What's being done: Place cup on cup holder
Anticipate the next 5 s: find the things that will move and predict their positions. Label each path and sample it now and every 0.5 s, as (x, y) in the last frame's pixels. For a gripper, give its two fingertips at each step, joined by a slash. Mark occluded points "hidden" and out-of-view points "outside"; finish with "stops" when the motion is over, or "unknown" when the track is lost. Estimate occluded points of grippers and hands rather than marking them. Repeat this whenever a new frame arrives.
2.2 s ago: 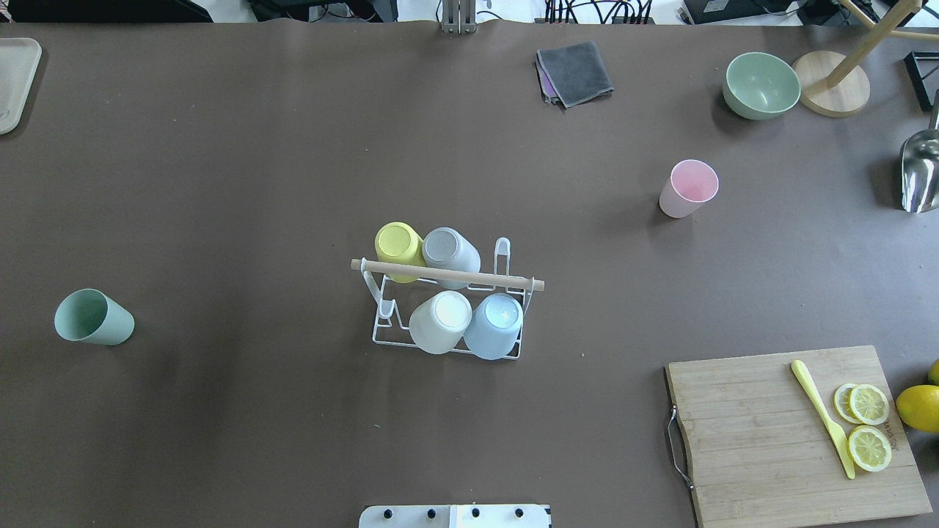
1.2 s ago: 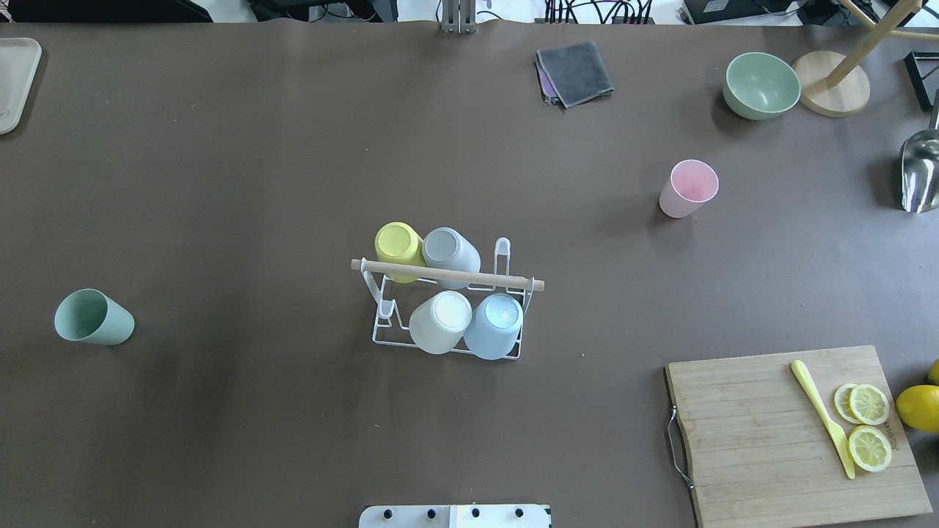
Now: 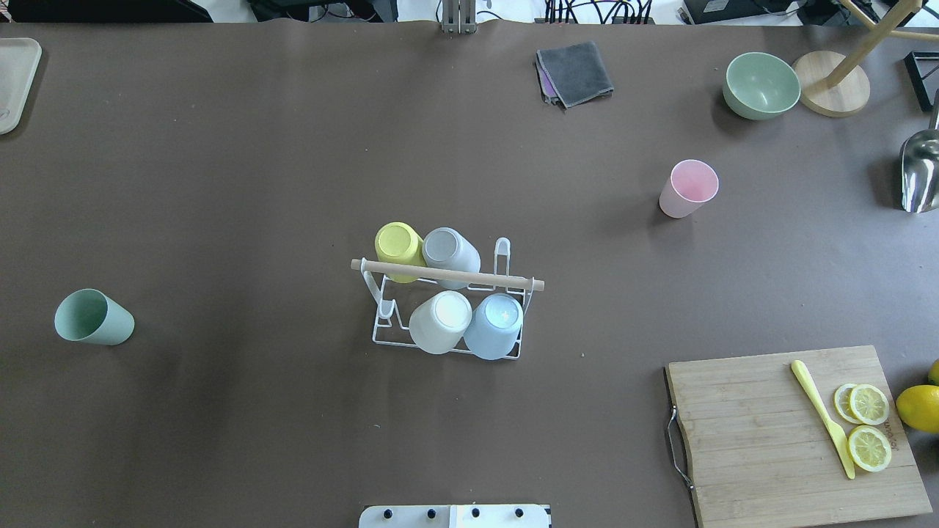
robot's left gripper: outside outside outside outside outside outside/(5, 214) (1, 201)/(63, 219) (49, 221)/(106, 240) (96, 265)/(143, 290) (95, 281)/(133, 314) (86, 279)/(117, 316)
robot's right gripper: outside outside outside outside outside outside (860, 143)/(913, 132) (785, 133)/(838, 117) (730, 114)/(782, 100) (686, 102)/(736, 89) (658, 116)/(707, 105)

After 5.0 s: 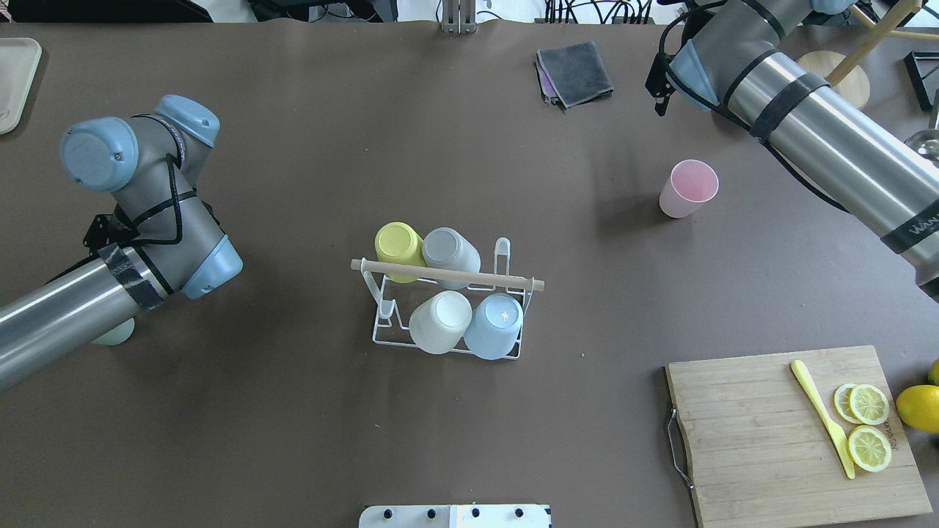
robot's left gripper: (87, 279)/(118, 316) (83, 287)/(114, 324) (80, 295)/(111, 331) (79, 294)/(112, 331) (73, 298)/(105, 337) (69, 303)/(99, 343) (62, 303)/(92, 344) (57, 304)/(89, 345) (48, 308)/(81, 349) stops
robot's right gripper: (659, 114)/(708, 103) (659, 146)/(707, 134) (656, 160)/(703, 149) (660, 176)/(705, 165) (654, 180)/(700, 170) (653, 184)/(699, 174) (655, 195)/(702, 185) (651, 202)/(697, 192) (652, 205)/(698, 194) stops

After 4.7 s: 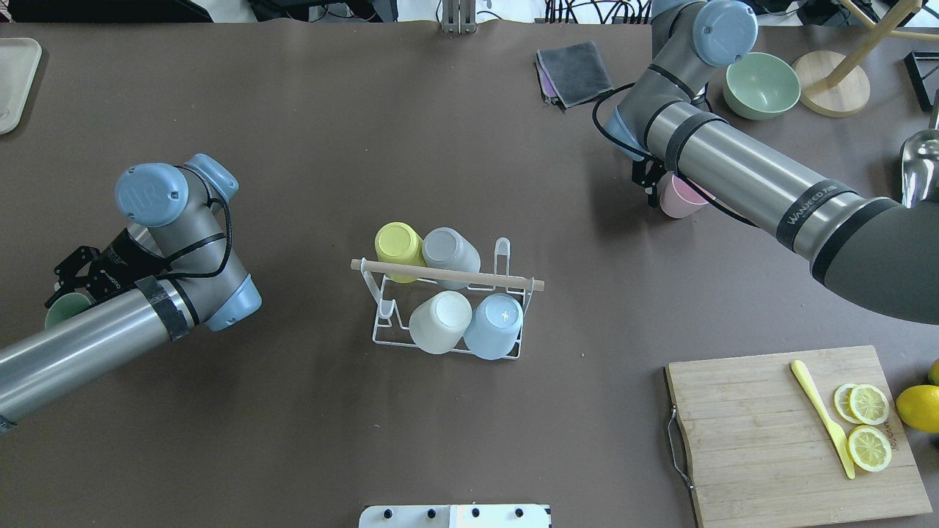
mint green cup: (87, 318) (87, 318) (82, 318) (76, 303) (72, 273) hidden (155, 220) (189, 205) (219, 216) (267, 257) (316, 299)
pink cup: (688, 189) (688, 190) (686, 163) (682, 125) (676, 95) (665, 74) (643, 53) (634, 52) (574, 89) (566, 96) (558, 103)
robot's left gripper: (47, 309)/(80, 350) (49, 310)/(81, 350) (47, 316)/(76, 351) (46, 320)/(71, 350) (42, 298)/(68, 327) (81, 240)/(107, 270) (125, 224)/(153, 253) (184, 201)/(214, 225) (226, 208)/(253, 240) (303, 261)/(334, 298) (329, 285)/(364, 320)
robot's right gripper: (654, 207)/(701, 196) (659, 210)/(692, 202) (654, 191)/(689, 184) (651, 146)/(686, 139) (642, 115)/(676, 106) (633, 96)/(666, 84) (603, 64)/(636, 52) (595, 52)/(624, 35) (547, 84)/(574, 64) (526, 84)/(551, 63) (527, 94)/(550, 73)

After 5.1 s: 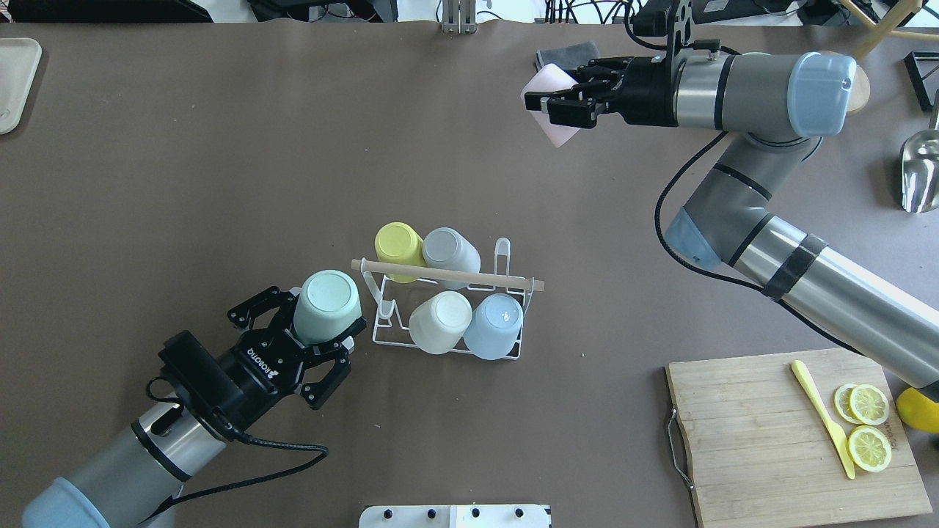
mint green cup: (326, 308) (368, 311) (373, 303) (373, 294) (373, 292) (377, 295) (384, 306) (389, 314) stops
pink cup: (556, 104) (515, 149) (503, 171) (491, 201) (488, 201) (490, 193) (485, 203) (480, 213) (480, 220) (481, 226) (486, 229)
robot's left gripper: (334, 285)/(369, 320) (369, 289)/(404, 323) (372, 282)/(407, 315) (371, 272)/(406, 303) (372, 271)/(407, 301) (375, 273)/(409, 303) (363, 274)/(412, 317) (360, 266)/(411, 310) (336, 244)/(388, 293) (325, 182)/(375, 232) (289, 139)/(340, 180)
robot's right gripper: (522, 98)/(545, 78) (487, 135)/(508, 113) (476, 161)/(494, 138) (462, 191)/(479, 166) (456, 196)/(474, 171) (458, 187)/(476, 160) (454, 198)/(472, 170) (449, 210)/(467, 182) (448, 217)/(465, 189) (449, 223)/(466, 194) (454, 226)/(470, 197)

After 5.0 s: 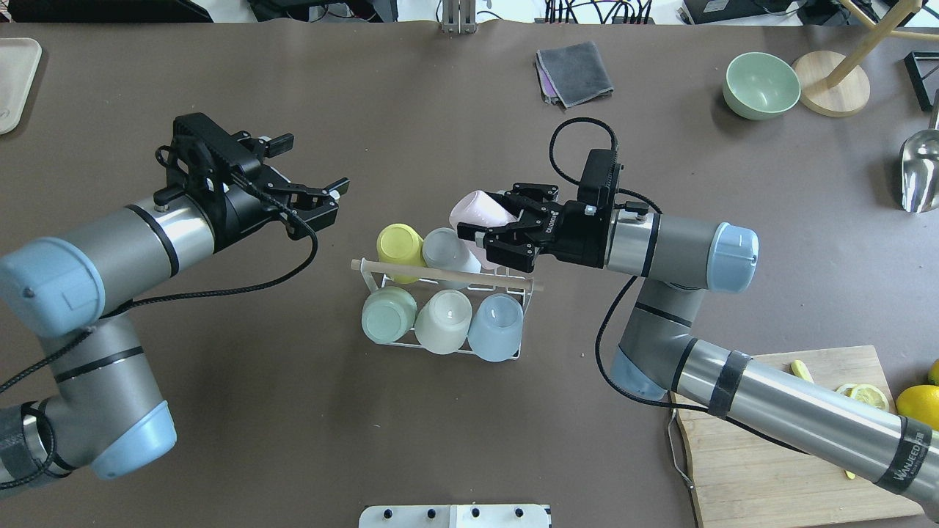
pink cup: (486, 229) (490, 231) (492, 232) (493, 233) (499, 252) stops
robot's left gripper: (292, 141)/(343, 183) (194, 127)/(246, 156) (37, 154)/(89, 163) outside outside outside outside outside outside stops
robot's right gripper: (453, 226)/(470, 197) (459, 228)/(475, 198) (463, 230)/(478, 200) (463, 231)/(478, 201) (466, 236)/(487, 194) (476, 223)/(496, 181) (538, 136)/(567, 104) (582, 100)/(623, 80) (633, 118)/(681, 106) (713, 147)/(767, 141) (826, 167)/(884, 158)

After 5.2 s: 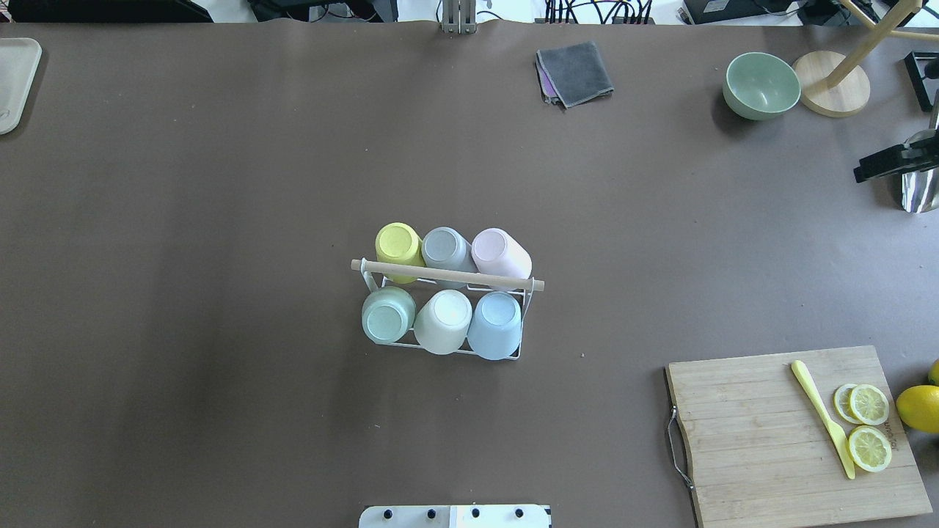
robot's right gripper: (889, 180)/outside outside outside outside outside stops

